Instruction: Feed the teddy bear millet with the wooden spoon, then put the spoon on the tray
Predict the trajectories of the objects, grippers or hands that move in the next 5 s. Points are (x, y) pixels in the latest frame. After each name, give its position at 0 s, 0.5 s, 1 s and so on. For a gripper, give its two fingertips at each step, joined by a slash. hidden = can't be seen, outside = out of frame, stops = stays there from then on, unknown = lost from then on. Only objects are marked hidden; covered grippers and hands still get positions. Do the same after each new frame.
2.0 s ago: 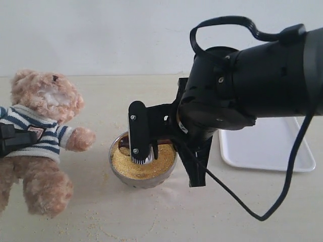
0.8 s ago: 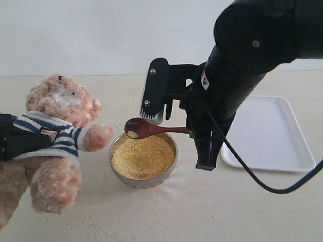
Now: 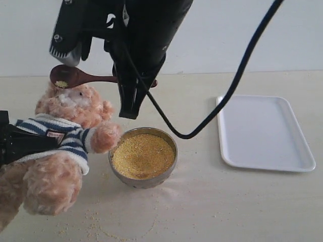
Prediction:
teddy bear in striped sweater: (53, 150) (53, 155) (53, 155) (53, 153) (53, 150) (53, 149) (51, 141) (45, 136) stops
dark wooden spoon: (96, 79) (93, 83) (97, 83) (127, 81) (165, 80) (162, 105) (161, 117) (166, 132) (161, 136) (159, 144) (155, 146)
robot's left gripper: (52, 158)/(59, 144) (53, 166)/(60, 152) (53, 166)/(60, 152) (53, 165)/(60, 151) (51, 157)/(57, 143) (52, 156)/(59, 144) (48, 146)/(54, 132) (44, 143)/(50, 130) stops
robot's right gripper: (128, 88)/(129, 78) (122, 88)/(122, 78) (134, 91)/(132, 81) (128, 94)/(128, 83) (190, 90)/(194, 82) (178, 115)/(182, 107) (178, 122)/(181, 114) (182, 135)/(183, 127) (177, 140)/(179, 132) (176, 147)/(177, 139) (170, 153)/(171, 144)

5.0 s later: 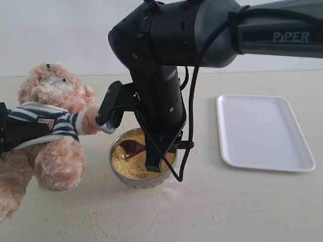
teddy bear in striped sweater: (45, 136) (45, 136) (45, 136) (45, 141) (46, 147) (48, 158) (52, 163) (55, 165) stops
dark wooden spoon: (155, 146) (153, 131) (160, 117) (159, 112) (155, 108) (140, 113) (106, 100) (88, 99) (93, 111) (93, 108) (94, 100)
robot's left gripper: (44, 143)/(50, 130) (44, 143)/(50, 130) (44, 143)/(51, 129) (44, 142)/(51, 130) (43, 157)/(50, 144) (43, 166)/(50, 152) (54, 176)/(62, 161) (57, 174)/(64, 159) stops
robot's right gripper: (170, 153)/(171, 144) (169, 137)/(172, 129) (176, 125)/(180, 118) (176, 115)/(181, 108) (168, 119)/(174, 112) (159, 123)/(165, 116) (114, 107)/(120, 100) (106, 116)/(113, 109) (112, 124)/(117, 116) (115, 106)/(116, 96) (126, 102)/(126, 92)

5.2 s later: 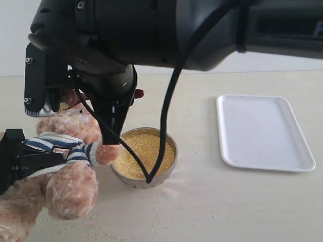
teddy bear in striped sweater: (55, 165) (55, 165) (55, 165) (55, 165) (55, 162) (53, 151) (45, 138) (45, 138) (46, 135) stops
dark wooden spoon: (95, 96) (97, 92) (93, 89) (119, 94) (162, 112) (165, 127) (168, 137) (172, 140) (167, 151) (163, 154) (161, 152)
robot's left gripper: (58, 173)/(65, 159) (58, 173)/(65, 159) (58, 173)/(65, 159) (57, 173)/(65, 159) (61, 163)/(67, 149) (60, 162)/(67, 149) (48, 147)/(54, 133) (48, 147)/(54, 132) (48, 144)/(54, 130) stops
robot's right gripper: (117, 102)/(117, 92) (119, 96)/(118, 86) (115, 94)/(113, 83) (165, 87)/(167, 77) (175, 119)/(178, 111) (183, 132)/(185, 124) (182, 141)/(184, 133) (187, 146)/(189, 137) (182, 155)/(183, 147) (178, 159)/(179, 150) (175, 162)/(177, 153)

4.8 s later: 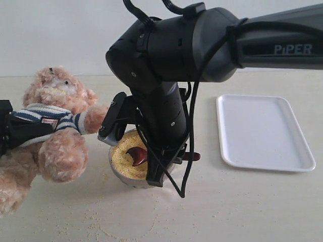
dark wooden spoon: (161, 156) (159, 145) (164, 142) (167, 138) (162, 116) (139, 88) (109, 75) (99, 74) (89, 73) (80, 66) (105, 42)
robot's right gripper: (175, 163)/(177, 154) (175, 152)/(178, 144) (177, 149)/(180, 141) (180, 145)/(183, 136) (180, 126)/(184, 118) (152, 76)/(157, 68) (117, 91)/(123, 83) (97, 89)/(102, 81) (113, 83)/(116, 73) (100, 70)/(100, 59) (121, 71)/(120, 61)

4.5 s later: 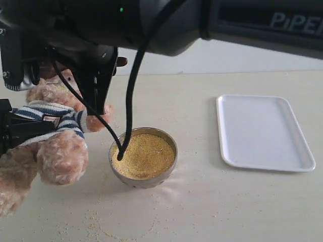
teddy bear in striped sweater: (46, 136) (47, 138) (47, 140) (47, 145) (45, 150) (48, 156) (61, 164) stops
dark wooden spoon: (80, 66) (105, 42) (131, 18) (177, 47) (228, 89) (267, 122) (260, 122) (256, 120) (255, 114) stops
robot's left gripper: (51, 141)/(56, 127) (51, 141)/(56, 127) (49, 140)/(56, 130) (42, 146)/(51, 136) (37, 148)/(48, 140) (46, 160)/(56, 152) (47, 162)/(70, 144) (39, 156)/(63, 138) outside/(20, 104) outside outside
robot's right gripper: (100, 70)/(100, 59) (121, 71)/(120, 61) (142, 44)/(145, 32) (278, 2)/outside (287, 100)/(295, 97) (276, 138)/(284, 137) (265, 135)/(273, 134) (262, 133)/(270, 132) (261, 129)/(268, 127) (259, 128)/(267, 127) (258, 129)/(265, 128)

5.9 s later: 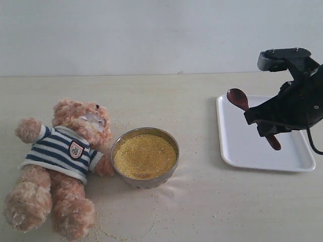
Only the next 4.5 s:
dark wooden spoon: (253, 117) (253, 115) (257, 106) (256, 116) (254, 129) (255, 134) stops
robot's right gripper: (258, 132)/(266, 131) (258, 130)/(266, 129) (262, 122)/(270, 121) (257, 131)/(264, 130) (257, 141)/(264, 140) (258, 147)/(265, 145) (256, 152)/(266, 150) (251, 154)/(279, 150) (298, 97)/(299, 97) outside

